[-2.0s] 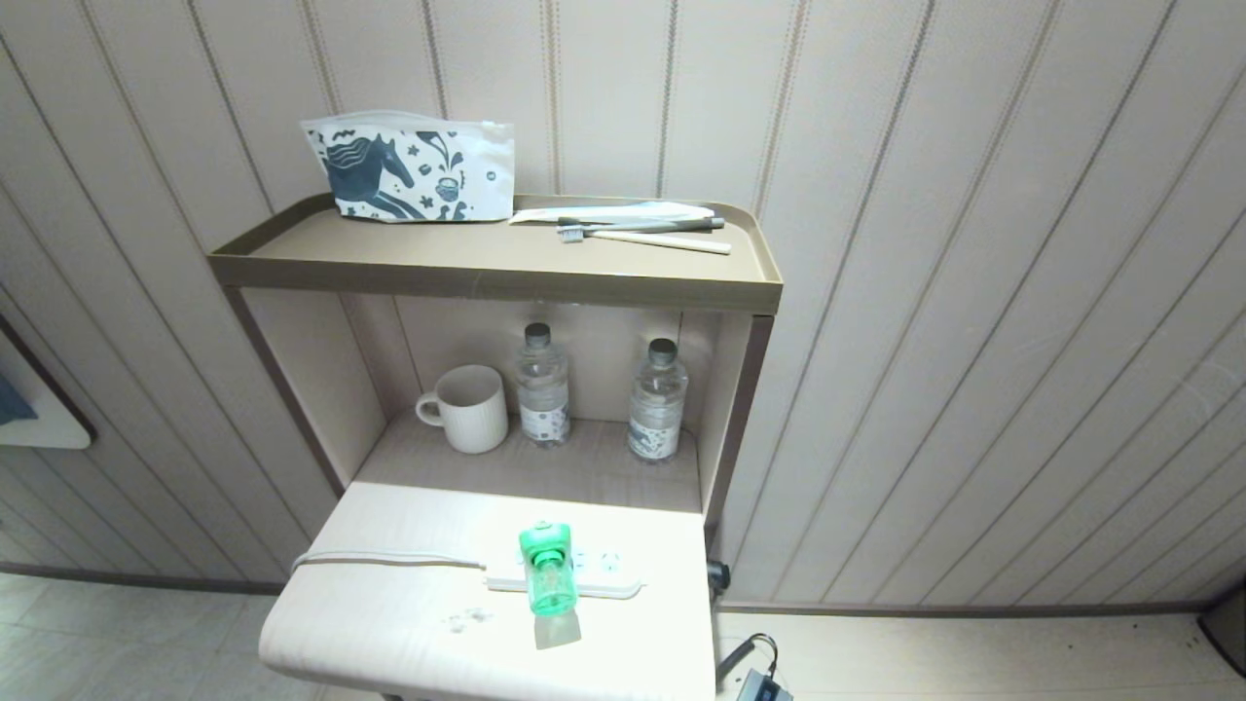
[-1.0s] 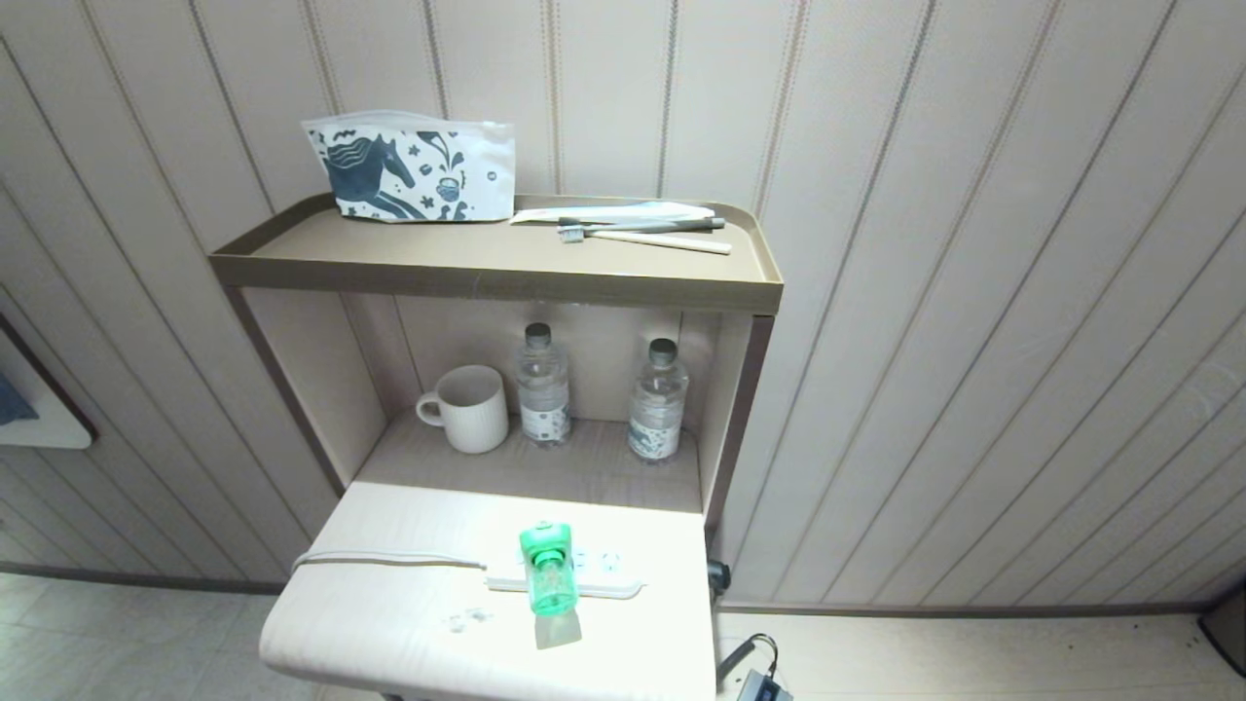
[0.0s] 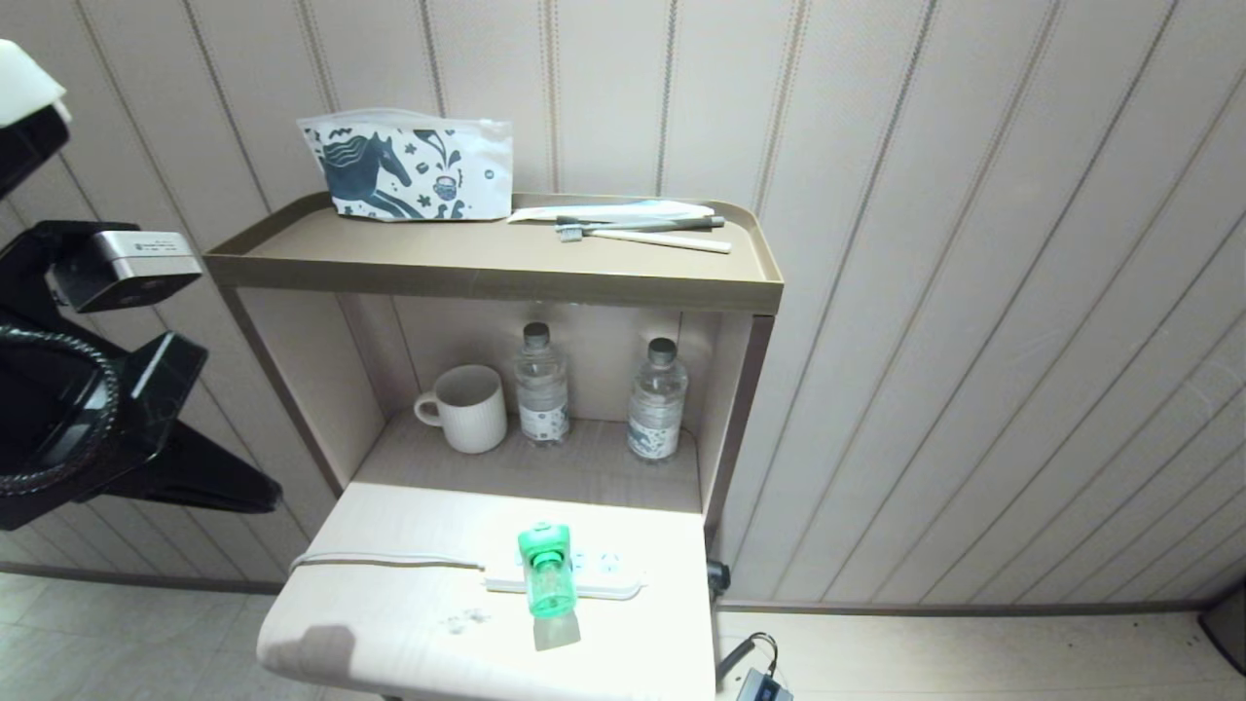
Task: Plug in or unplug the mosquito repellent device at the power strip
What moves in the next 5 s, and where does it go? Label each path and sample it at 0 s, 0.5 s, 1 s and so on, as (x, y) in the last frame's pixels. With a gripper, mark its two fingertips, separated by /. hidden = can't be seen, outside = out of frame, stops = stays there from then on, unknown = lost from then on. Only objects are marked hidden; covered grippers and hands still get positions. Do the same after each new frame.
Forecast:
robot's left gripper: (268, 497)/(271, 496) (481, 543)/(483, 542) (502, 553)/(553, 540) (501, 549)/(581, 525) (500, 569)/(591, 543) (508, 580)/(589, 557) (534, 582)/(581, 569) (535, 580)/(581, 567) (537, 578)/(577, 568) (535, 569)/(575, 558) (535, 565)/(576, 554)

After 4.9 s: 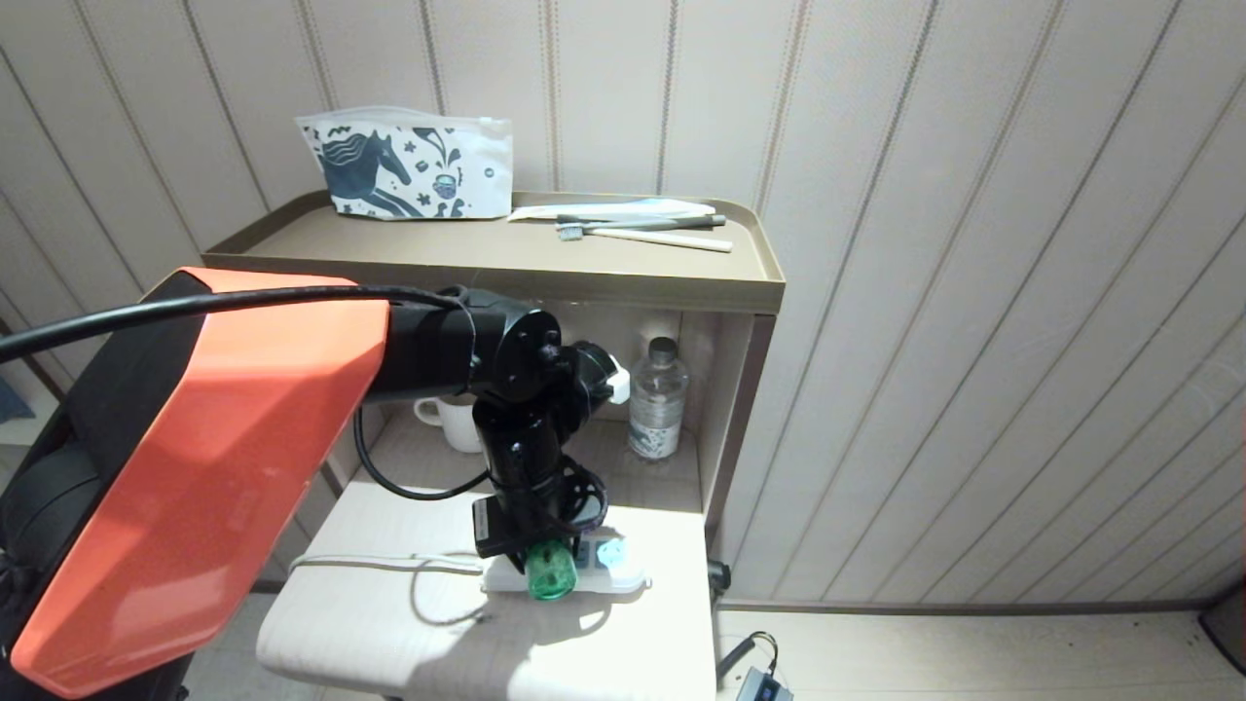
green and white mosquito repellent device: (547, 551) (562, 562) (565, 567) (572, 578) (582, 594) (587, 604) (588, 606) (586, 598) (583, 588) stops
white power strip: (565, 565) (579, 572) (582, 577) (588, 588) (597, 603) (603, 611) (602, 611) (598, 604) (594, 593) stops
robot's left gripper: (535, 565)/(576, 554) (551, 576)/(592, 566) (553, 581)/(595, 571) (556, 585)/(598, 576) (572, 609)/(616, 602) (575, 616)/(618, 610) (574, 617)/(617, 610) (572, 613)/(615, 606) (574, 603)/(617, 597) (567, 583)/(610, 576) (564, 592)/(606, 586)
robot's right gripper: outside (1240, 699)/(1242, 698) (901, 633)/(902, 631) (769, 628)/(770, 626) (706, 644)/(708, 642) (678, 641)/(680, 639) (666, 641)/(668, 639) (663, 647)/(665, 645) (665, 657)/(667, 655) (673, 668)/(675, 666) (674, 664)/(676, 661)

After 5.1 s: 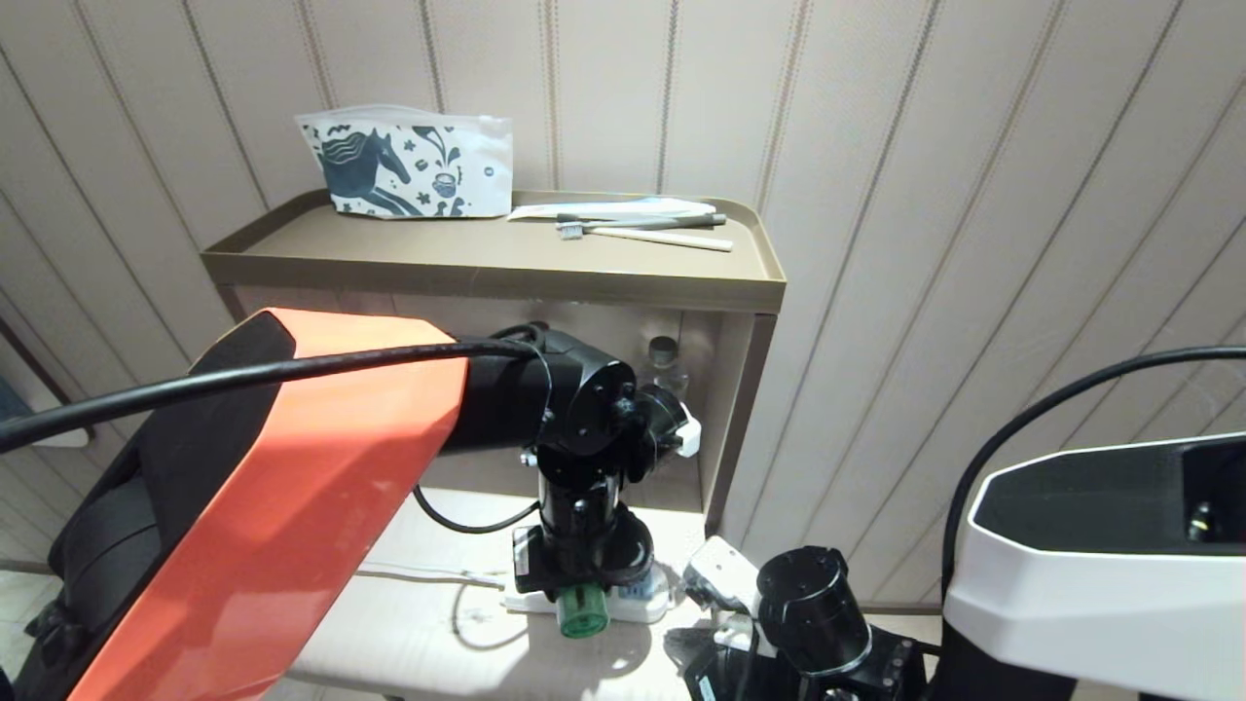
green and white mosquito repellent device: (580, 586) (580, 592) (582, 594) (582, 594) (582, 594) (582, 594) (581, 593) (580, 592) (579, 586) (573, 561) (570, 553)
robot's left gripper: (564, 593)/(605, 587) (564, 600)/(605, 594) (565, 602)/(606, 597) (565, 604)/(606, 598) (565, 605)/(606, 599) (564, 605)/(606, 600) (566, 603)/(607, 598) (567, 602)/(608, 597) (567, 600)/(608, 594) (559, 567)/(598, 559) (558, 564)/(598, 556)
robot's right gripper: (671, 652)/(673, 650) (671, 627)/(673, 625) (655, 634)/(657, 632) (641, 627)/(643, 625) (637, 612)/(639, 610) (638, 599)/(640, 597) (633, 618)/(635, 616) (636, 625)/(638, 624) stops

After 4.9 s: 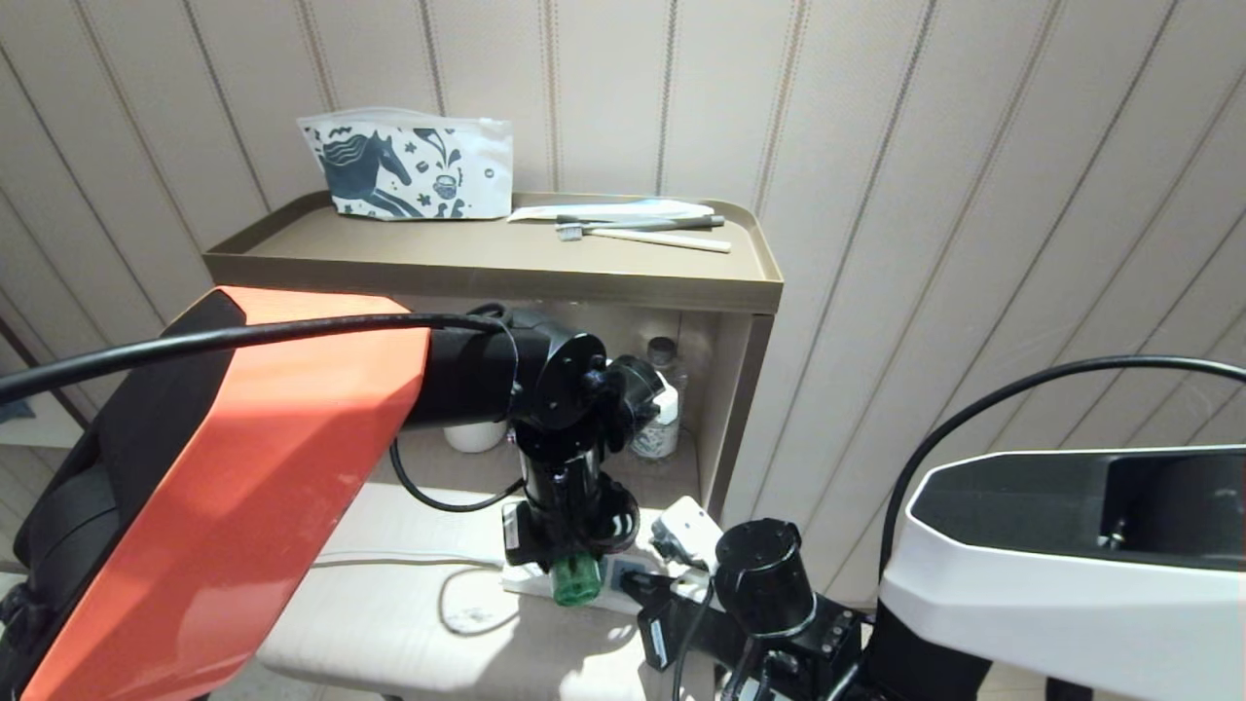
green and white mosquito repellent device: (570, 553) (565, 555) (553, 552) (476, 571) (309, 577) (123, 532) (65, 453) (16, 458) hidden hidden (6, 463)
robot's left gripper: (558, 564)/(598, 556) (553, 564)/(594, 556) (540, 560)/(583, 552) (468, 585)/(520, 575) (293, 614)/(362, 599) (98, 548)/(175, 528) (20, 455)/(97, 430) outside outside outside outside/(4, 466)
robot's right gripper: (642, 632)/(644, 630) (643, 633)/(645, 631) (645, 634)/(647, 632) (648, 632)/(650, 630) (659, 613)/(661, 611) (686, 552)/(688, 549) (987, 428)/(990, 426) outside outside outside outside

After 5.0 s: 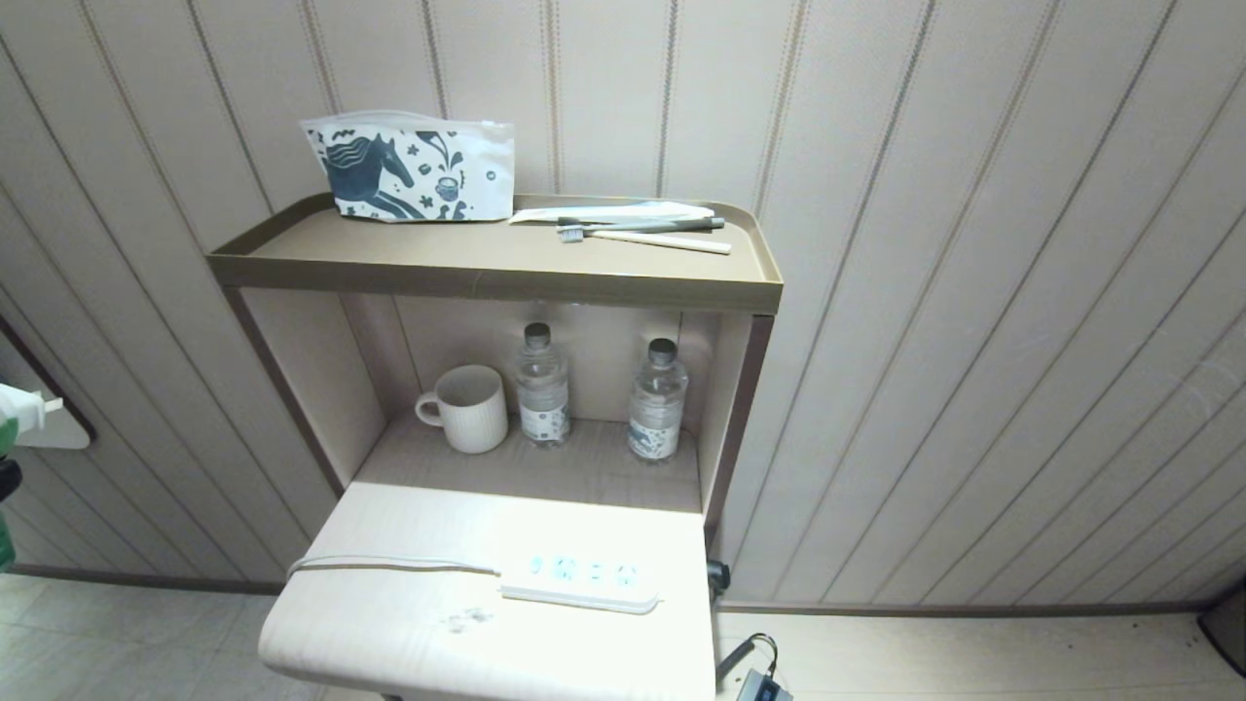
green and white mosquito repellent device: (6, 463) (19, 507) (18, 532) (17, 555) (14, 570) (6, 559) (4, 552) (4, 546) (3, 519) (2, 461) (15, 401)
white power strip: (578, 580) (578, 580) (578, 580) (578, 580) (578, 580) (578, 580) (578, 578) (578, 558) (575, 519) (573, 486) (572, 461)
robot's left gripper: outside/(4, 466) outside/(41, 510) outside/(25, 512) outside/(41, 571) outside/(46, 583) outside/(11, 596) outside outside outside outside outside

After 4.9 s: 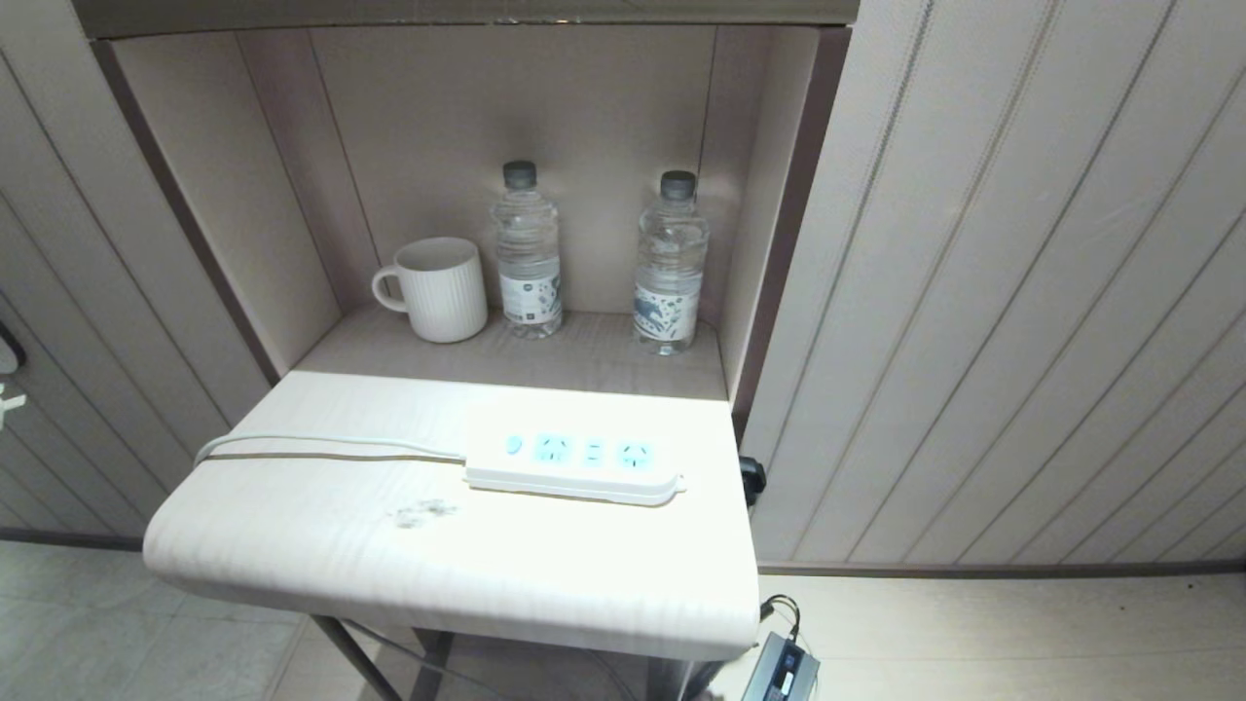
green and white mosquito repellent device: (2, 409) (99, 352) (215, 312) (319, 337) (370, 365) (379, 375) stops
robot's left gripper: outside (58, 310)/(115, 316) (237, 305)/(285, 313) (336, 328)/(376, 335) (375, 363)/(412, 368) (387, 371)/(423, 375) (362, 369)/(433, 376) (319, 359)/(413, 371) (187, 339)/(251, 354) (49, 572)/(52, 573) outside

